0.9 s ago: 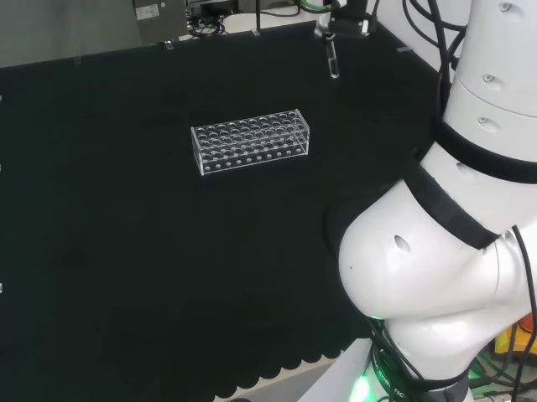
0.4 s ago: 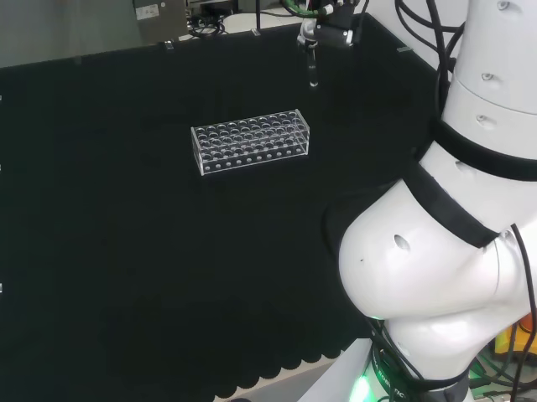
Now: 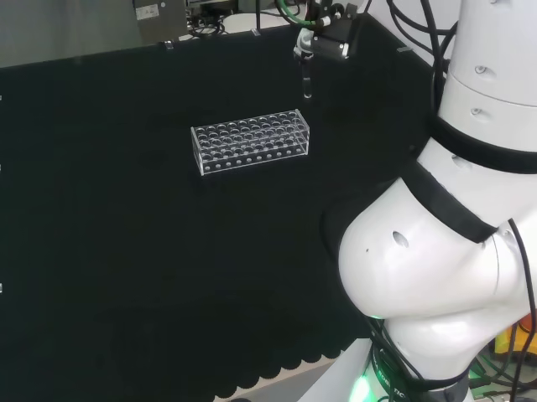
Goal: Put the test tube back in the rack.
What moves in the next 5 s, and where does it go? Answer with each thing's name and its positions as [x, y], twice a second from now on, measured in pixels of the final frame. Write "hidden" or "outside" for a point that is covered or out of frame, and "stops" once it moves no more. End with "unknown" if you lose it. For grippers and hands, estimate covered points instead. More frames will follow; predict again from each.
clear glass test tube: [306, 79] [300, 89] [301, 98] [297, 103] [296, 107] [298, 107] [299, 105] [299, 108] [300, 111] stops
robot's hand: [308, 53] [302, 66] [304, 74] [302, 80] [300, 84] [301, 84] [301, 82] [302, 86] [302, 88] [303, 92] [305, 93]

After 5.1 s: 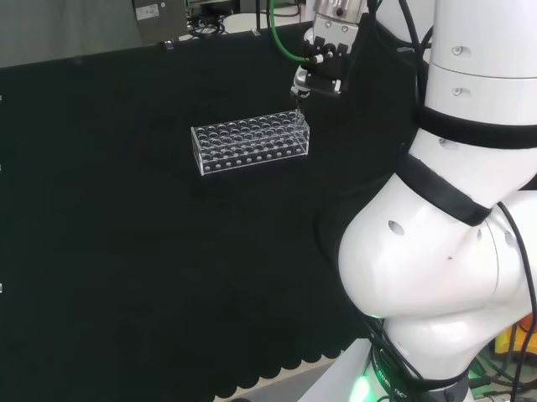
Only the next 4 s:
clear glass test tube: [300, 115] [295, 115] [297, 116] [298, 115] [300, 115] [297, 121] [299, 130] [295, 133] [295, 133]
robot's hand: [305, 92] [292, 95] [296, 94] [304, 93] [309, 93] [304, 97] [304, 108] [300, 113] [289, 91]

